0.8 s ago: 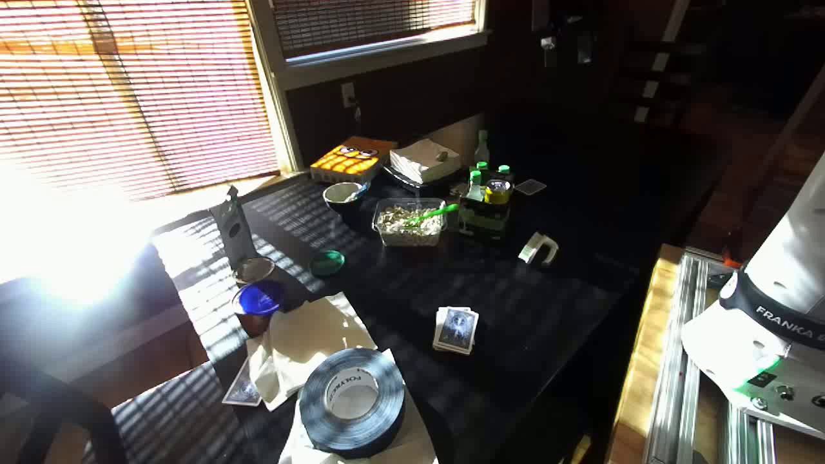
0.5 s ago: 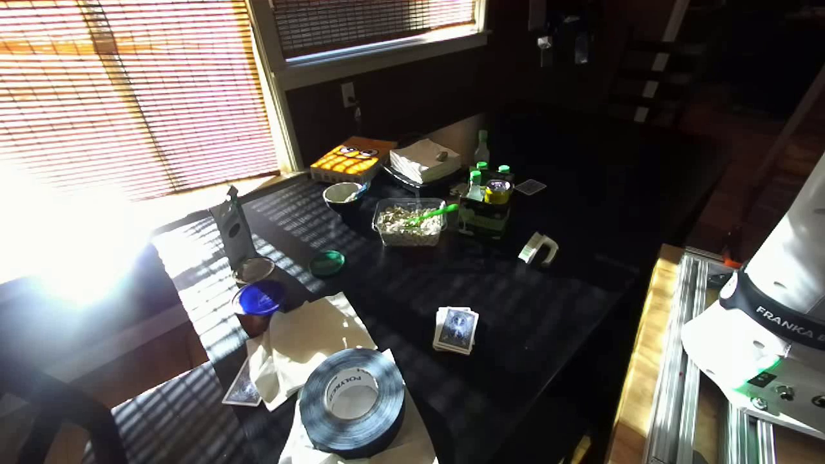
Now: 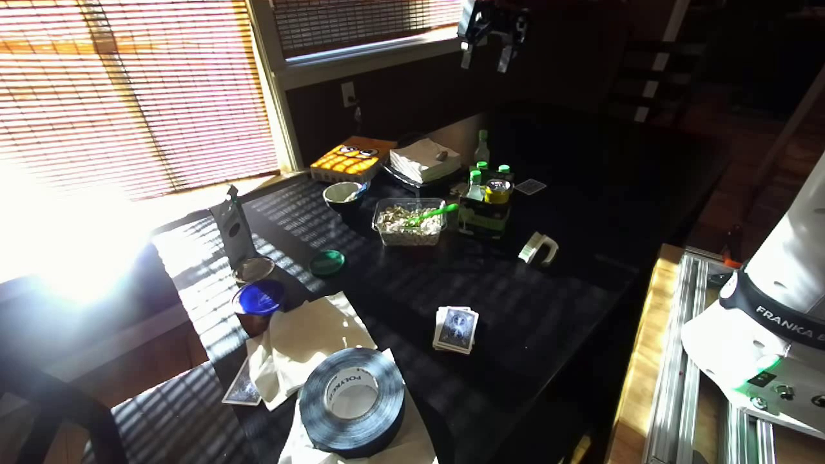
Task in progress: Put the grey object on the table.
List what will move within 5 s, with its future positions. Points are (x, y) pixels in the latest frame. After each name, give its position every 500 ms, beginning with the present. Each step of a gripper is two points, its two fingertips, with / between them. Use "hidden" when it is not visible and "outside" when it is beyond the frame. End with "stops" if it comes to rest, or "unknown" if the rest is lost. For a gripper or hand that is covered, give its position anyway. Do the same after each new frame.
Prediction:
small grey object: (441, 156) (441, 156) (441, 156) (441, 156) (441, 156) (441, 156) (441, 156) (441, 156) (440, 154) (437, 150) (426, 146)
gripper: (500, 71)/(467, 69) (458, 86)/(432, 94) (454, 88)/(429, 96) (454, 91)/(428, 98) (456, 123)/(431, 133) (459, 139)/(435, 148) (455, 138)/(430, 146) (453, 145)/(430, 152) (456, 151)/(435, 157) (453, 155)/(442, 159) (434, 143)/(424, 146)

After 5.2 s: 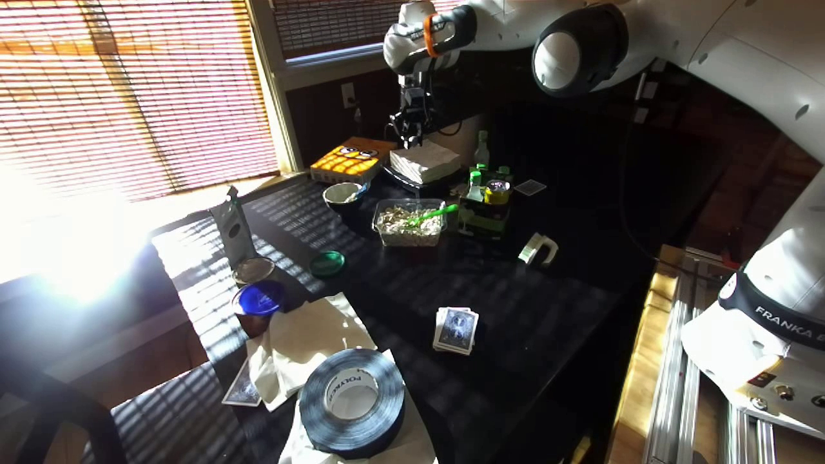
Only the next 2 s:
small grey object: (412, 144) (393, 165) (396, 189) (389, 197) (385, 201)
gripper: (421, 144)/(410, 146) (403, 169)/(392, 172) (406, 189)/(395, 193) (393, 195)/(383, 199) (399, 198)/(387, 202)

